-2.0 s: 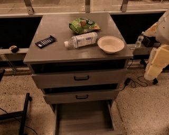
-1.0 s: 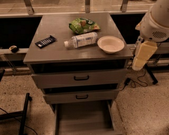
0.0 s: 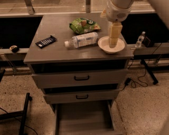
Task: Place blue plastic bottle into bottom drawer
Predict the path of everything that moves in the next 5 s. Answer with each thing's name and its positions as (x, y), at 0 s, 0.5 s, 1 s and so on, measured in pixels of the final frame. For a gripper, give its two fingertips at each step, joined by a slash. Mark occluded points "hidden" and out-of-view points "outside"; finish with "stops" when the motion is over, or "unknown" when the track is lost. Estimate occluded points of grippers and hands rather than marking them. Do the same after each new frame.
clear plastic bottle with blue and white label: (82, 40) (82, 40) (82, 40) (82, 40) (83, 43) (85, 42) (87, 41) (87, 33) (87, 28) (97, 35) (111, 44)
white paper bowl: (111, 45) (111, 45) (111, 45) (111, 45) (114, 46) (118, 48) stops
robot gripper with yellow fingers: (112, 46)/(101, 16) (103, 45)/(90, 19) (95, 46)/(82, 24) (90, 47)/(80, 30) (87, 46)/(82, 37) (90, 46)/(85, 36) (91, 45)/(87, 35) (92, 39)/(86, 27) (95, 35)/(87, 20) (101, 44)/(98, 27) (113, 52)/(112, 35)

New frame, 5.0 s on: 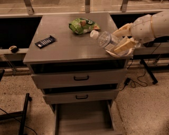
clear plastic bottle with blue and white label: (111, 44) (110, 50) (115, 61) (115, 67) (114, 69) (114, 82) (115, 95) (114, 100) (111, 104) (107, 108) (104, 112)
white paper bowl: (118, 48) (120, 51) (118, 94) hidden hidden hidden hidden hidden hidden hidden hidden
robot gripper with yellow fingers: (113, 52)/(112, 35) (112, 59)/(111, 42) (116, 70)/(117, 54) (117, 76)/(118, 59) (115, 78)/(117, 62) (115, 90)/(117, 76) (115, 103)/(118, 90) (115, 107)/(117, 95) (112, 111)/(114, 99) (108, 114)/(110, 103) (104, 117)/(105, 107)

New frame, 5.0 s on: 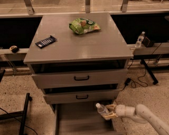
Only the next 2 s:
clear plastic bottle with blue and white label: (104, 112) (100, 113) (96, 115) (94, 117) (93, 116)
robot gripper with yellow fingers: (104, 117)/(105, 107) (101, 119)/(101, 109) (98, 120)/(98, 110) (97, 122)/(96, 112) (96, 121)/(96, 111)

